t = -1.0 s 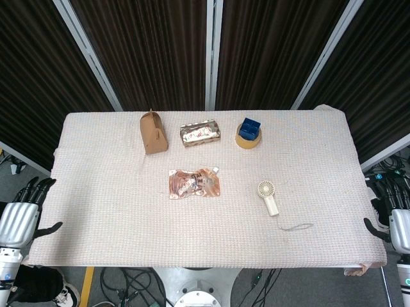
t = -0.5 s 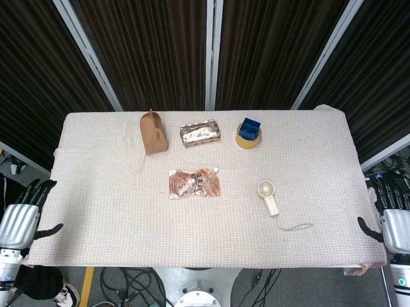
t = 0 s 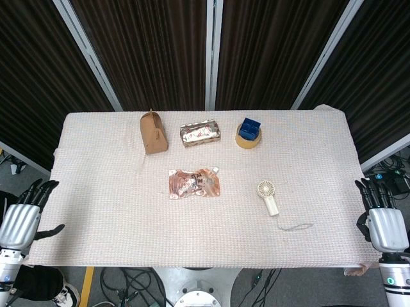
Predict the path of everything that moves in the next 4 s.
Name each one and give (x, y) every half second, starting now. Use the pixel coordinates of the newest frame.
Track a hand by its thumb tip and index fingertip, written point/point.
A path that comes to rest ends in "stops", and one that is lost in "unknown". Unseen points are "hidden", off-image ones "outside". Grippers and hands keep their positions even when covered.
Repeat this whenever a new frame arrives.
left robot hand: (64, 225)/(58, 182) (63, 226)/(58, 184) (63, 226)/(56, 183) (61, 226)/(55, 183) (61, 226)/(55, 183) (62, 226)/(56, 183) (63, 226)/(56, 183) (62, 225)/(55, 182) (58, 224)/(50, 180)
right robot hand: (358, 224)/(356, 181) (322, 229)/(310, 191) (295, 228)/(283, 197) (284, 228)/(271, 198) (283, 227)/(270, 198) (283, 228)/(271, 197) (286, 224)/(274, 192) (305, 215)/(297, 175) (337, 213)/(341, 175)

